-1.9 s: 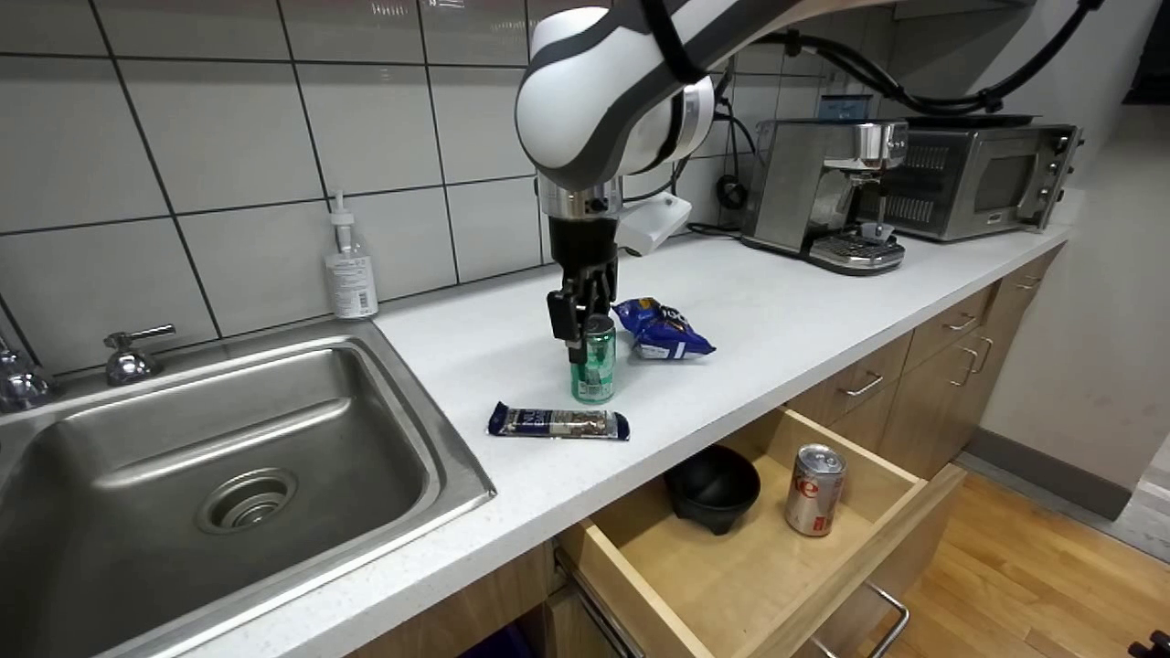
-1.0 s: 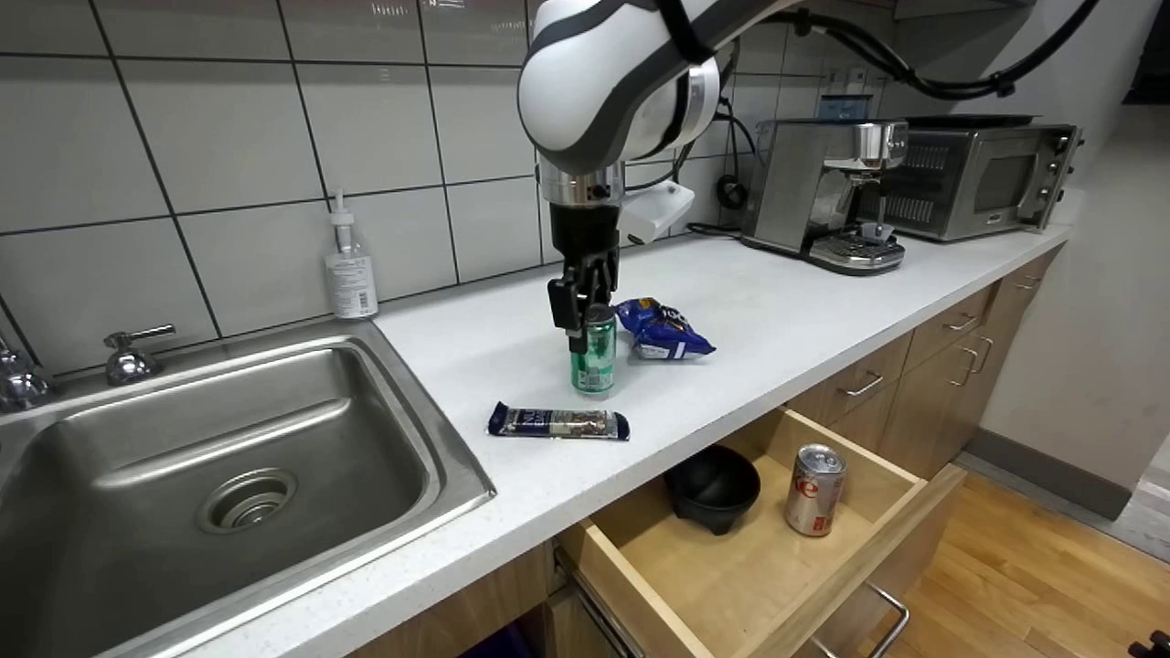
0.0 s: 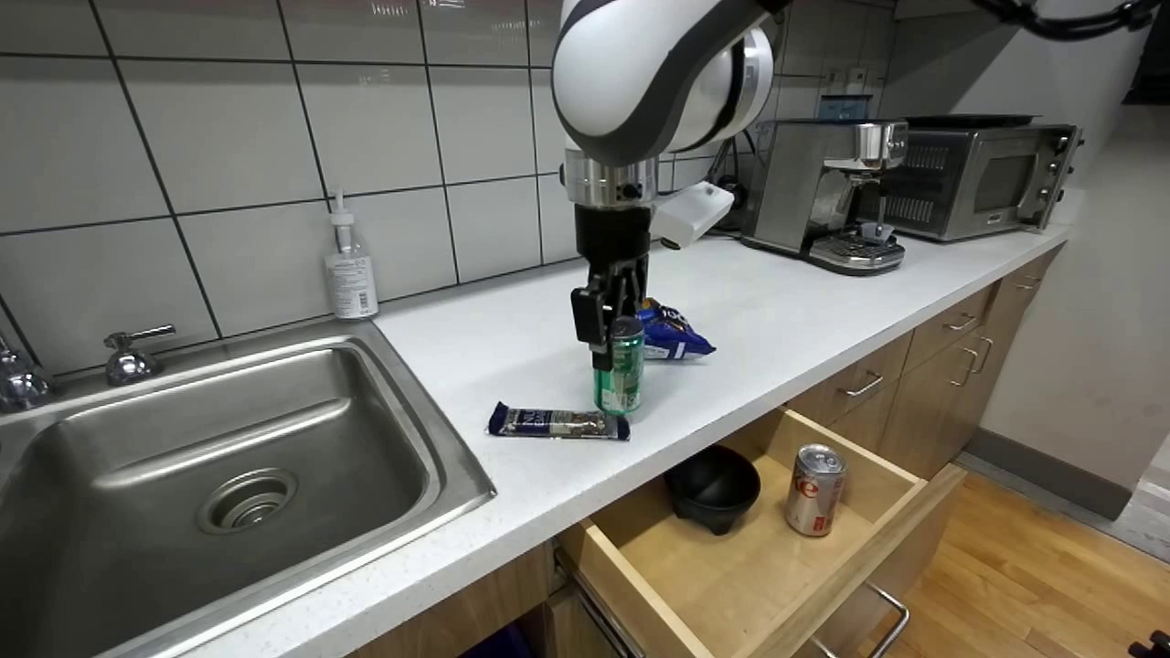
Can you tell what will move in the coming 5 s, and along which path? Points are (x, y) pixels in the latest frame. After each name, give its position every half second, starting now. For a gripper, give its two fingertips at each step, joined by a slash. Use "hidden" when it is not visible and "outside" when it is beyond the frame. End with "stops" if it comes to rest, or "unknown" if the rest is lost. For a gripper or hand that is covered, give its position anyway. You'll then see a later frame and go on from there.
green soda can: (618, 366) (661, 394) (710, 425) (726, 455) (733, 486) (731, 517) (726, 536) (720, 554) stops
gripper: (623, 342)/(605, 366) (665, 366)/(650, 394) (712, 394)/(701, 428) (733, 423)/(719, 459) (735, 453)/(720, 491) (733, 486)/(717, 525) (732, 512)/(715, 551) (725, 524)/(706, 562) (719, 518)/(698, 559) (723, 507)/(695, 562) (748, 493)/(720, 548)

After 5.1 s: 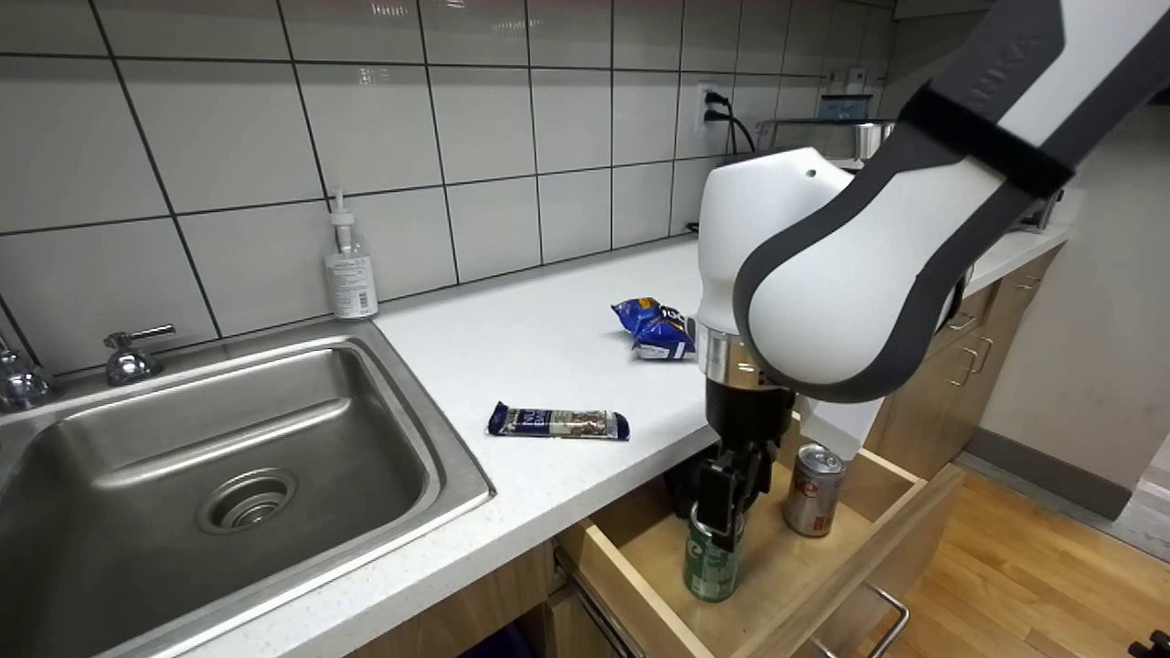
gripper: (754, 489)/(726, 544) (804, 478)/(776, 531) (805, 483)/(778, 536) (808, 487)/(781, 541) (835, 507)/(809, 564) (889, 544)/(859, 604) (929, 576)/(904, 642) (925, 585)/(901, 653) (908, 601)/outside (885, 588)/(862, 656) (866, 572)/(831, 632)

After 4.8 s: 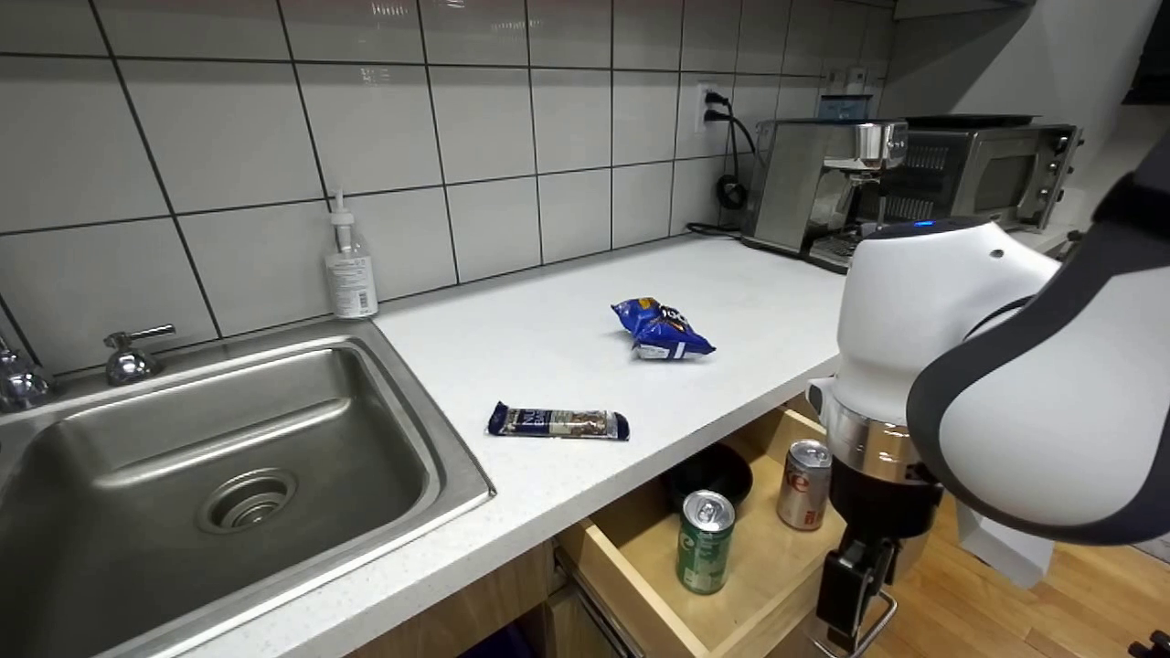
green soda can: (704, 541) (694, 532) (679, 519) (663, 505) stops
wooden drawer: (748, 537) (737, 531) (721, 519) (704, 507) (689, 498) (677, 490) (665, 483) stops
silver soda can: (804, 484) (794, 478) (777, 467) (760, 456) (749, 448) (743, 444) hidden hidden hidden hidden hidden
gripper: (873, 577)/(843, 642) (859, 561)/(816, 613) (842, 538)/(794, 583) (819, 523)/(771, 564) (799, 509)/(751, 547) (783, 498)/(734, 533) (769, 484)/(721, 518) (767, 476)/(718, 507) (766, 476)/(718, 507) (773, 475)/(723, 506) (789, 456)/(738, 487)

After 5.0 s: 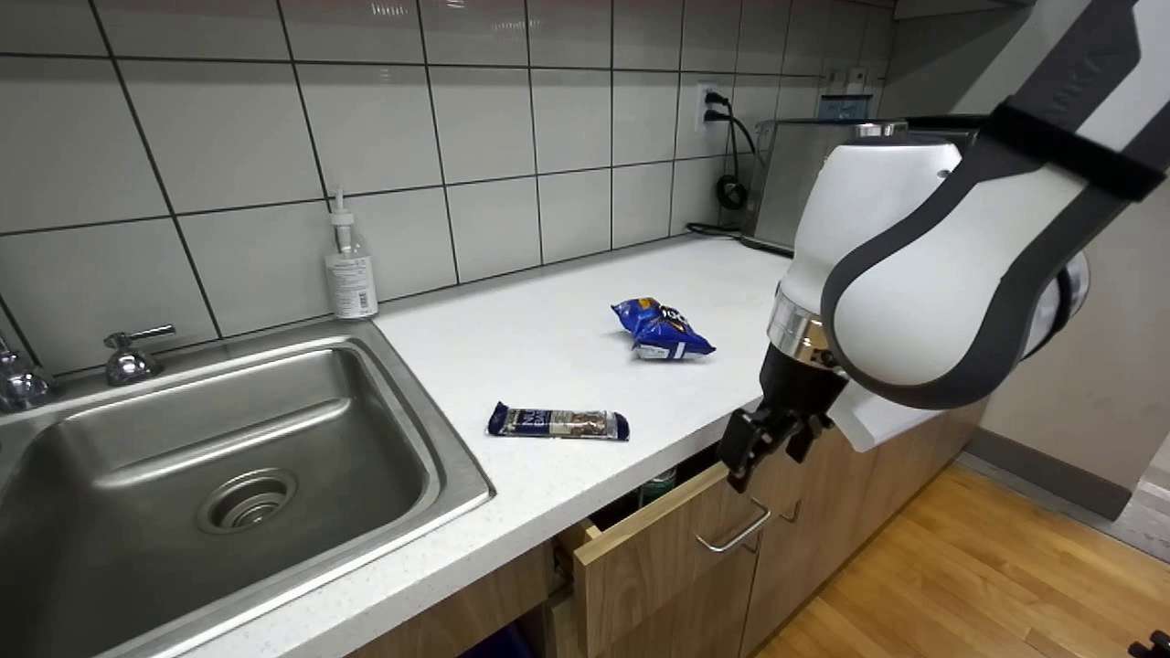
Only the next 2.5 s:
gripper: (789, 456)/(738, 487) (812, 443)/(759, 473) (845, 435)/(792, 468) (856, 431)/(803, 464) stops

